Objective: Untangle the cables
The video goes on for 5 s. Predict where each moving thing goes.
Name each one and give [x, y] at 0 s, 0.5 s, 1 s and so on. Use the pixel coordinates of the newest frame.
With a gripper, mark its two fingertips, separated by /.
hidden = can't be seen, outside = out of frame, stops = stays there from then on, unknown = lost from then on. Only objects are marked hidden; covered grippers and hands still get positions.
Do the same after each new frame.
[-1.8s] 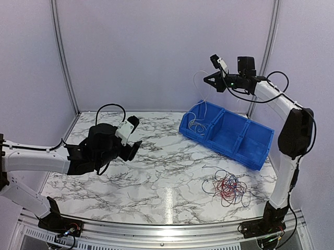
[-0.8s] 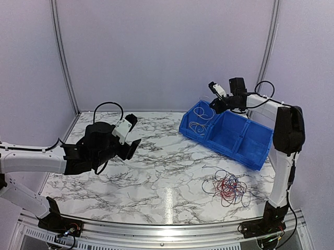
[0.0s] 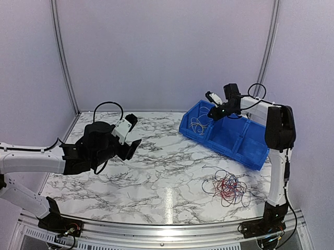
robot's left gripper: [126, 130]/[140, 141] [127, 128]/[140, 140] [127, 127]/[141, 139] [130, 130]/[143, 142] [156, 155]/[168, 161] [161, 166]/[174, 172] [169, 165]/[181, 172] [171, 165]/[184, 172] [178, 164]/[189, 172] [187, 154]/[198, 162] [194, 153]/[200, 159]
robot's right gripper: [209, 116]/[209, 116] [206, 116]/[210, 114] [215, 103]/[223, 99] [224, 142]/[228, 134] [215, 165]/[217, 157] [200, 171]/[203, 162] [202, 166]/[204, 161] [203, 164]/[203, 164] [200, 145]/[200, 145] [201, 150]/[201, 150] [201, 152]/[201, 152]

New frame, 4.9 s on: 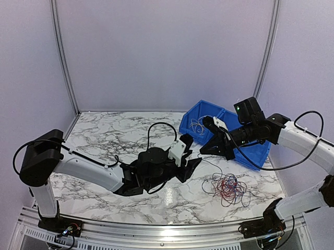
blue cable: [226, 183] [223, 183] [220, 183] [205, 172] [166, 136] [150, 146] [168, 174] [191, 183] [199, 183] stops
robot's left gripper: [192, 153]/[201, 160] [198, 156]/[198, 156] [174, 161]/[174, 161] [152, 134]/[152, 134] [97, 75]/[97, 75] [73, 77]/[73, 77] [113, 139]/[114, 139] [145, 166]/[155, 177] [195, 167]/[203, 175] [208, 169]/[215, 173] [212, 172]/[213, 172]
robot's right gripper: [201, 152]/[201, 152] [202, 159]/[202, 154] [214, 180]/[217, 167] [217, 182]/[219, 173] [219, 181]/[222, 172] stops

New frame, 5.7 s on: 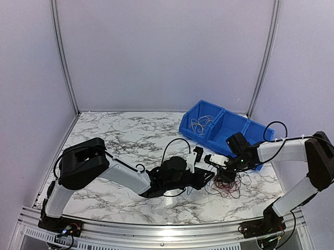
blue cable: [201, 183] [193, 181] [157, 169] [150, 168] [160, 172] [168, 174] [172, 171] [175, 169] stops
robot's left gripper: [210, 173]/[213, 174] [196, 172]/[196, 172] [165, 143]/[165, 143] [154, 139]/[155, 139] [173, 151]/[173, 151] [182, 156]/[182, 156] [178, 151]/[183, 156] [165, 164]/[175, 174] [157, 180]/[164, 190] [167, 179]/[172, 190] [167, 186]/[171, 197]
robot's right gripper: [217, 180]/[220, 171] [216, 179]/[220, 170] [215, 179]/[219, 170] [221, 167]/[226, 153] [214, 160]/[214, 143] [190, 158]/[188, 143] [186, 148]/[186, 148] [187, 142]/[187, 142] stops

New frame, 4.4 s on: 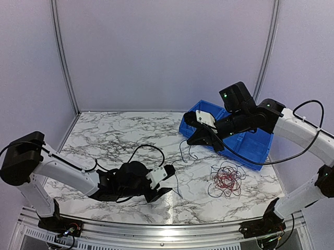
blue cable: [176, 168] [176, 168] [177, 168] [181, 159] [192, 140] [215, 129] [241, 114] [240, 100] [239, 102] [234, 121] [228, 132]
robot's left gripper: [165, 178]/[171, 189] [168, 185]/[172, 196] [168, 187]/[170, 194] [167, 189]/[167, 190] [146, 192]/[146, 192] [149, 187]/[149, 187] [146, 180]/[154, 188] [147, 182]/[155, 190] [148, 182]/[156, 190] [151, 186]/[158, 194] [150, 181]/[158, 190]
robot's right gripper: [188, 143]/[188, 143] [189, 142]/[189, 142] [188, 143]/[188, 143] [192, 138]/[192, 138] [229, 94]/[229, 94] [244, 92]/[244, 92] [248, 79]/[248, 79] [256, 55]/[256, 55] [261, 49]/[261, 48] [243, 96]/[243, 96] [233, 122]/[237, 120]

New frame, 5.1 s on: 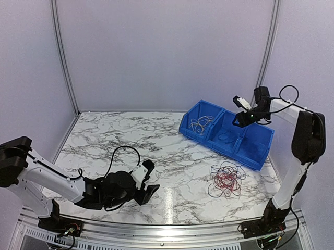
blue cable: [224, 181] [224, 181] [224, 181] [222, 169] [221, 158] [222, 127] [231, 96] [237, 84] [235, 101] [231, 121] [229, 130]
blue cable: [229, 177] [229, 177] [229, 177] [227, 176] [219, 176] [216, 178] [215, 178] [214, 178] stops
red cable bundle: [227, 181] [227, 181] [227, 181] [226, 180] [217, 181] [217, 184] stops
robot's left gripper: [149, 178]/[159, 187] [157, 166]/[172, 174] [164, 171]/[178, 179] [172, 166]/[186, 175] [205, 152]/[218, 160] [211, 171]/[218, 175] [208, 177]/[215, 181] [202, 178]/[211, 184] [191, 160]/[201, 168] [176, 159]/[186, 166] [175, 161]/[185, 168]
robot's right gripper: [234, 123]/[239, 121] [220, 154]/[224, 146] [217, 170]/[219, 164] [216, 150]/[216, 150] [216, 137]/[216, 137] [230, 94]/[230, 94] [245, 60]/[245, 60] [253, 37]/[253, 37] [248, 70]/[248, 70] [247, 101]/[247, 101] [239, 116]/[243, 114]

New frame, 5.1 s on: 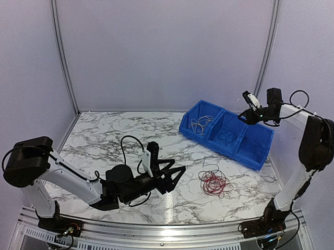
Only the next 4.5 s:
blue cable: [212, 177] [212, 177] [212, 177] [212, 177] [213, 175] [214, 166] [215, 152] [222, 124] [233, 107] [229, 112]
robot's left gripper: [174, 162]/[185, 169] [168, 166]/[181, 171] [167, 171]/[179, 175] [168, 174]/[180, 177] [168, 176]/[180, 179] [186, 160]/[199, 167] [211, 157]/[216, 160] [214, 168]/[216, 169] [212, 174]/[214, 175] [202, 171]/[209, 174]
robot's right gripper: [239, 117]/[244, 115] [225, 132]/[228, 128] [206, 167]/[207, 160] [207, 170]/[209, 165] [207, 161]/[207, 161] [207, 129]/[207, 128] [210, 118]/[210, 118] [232, 67]/[232, 67] [256, 42]/[256, 42] [234, 64]/[234, 64]

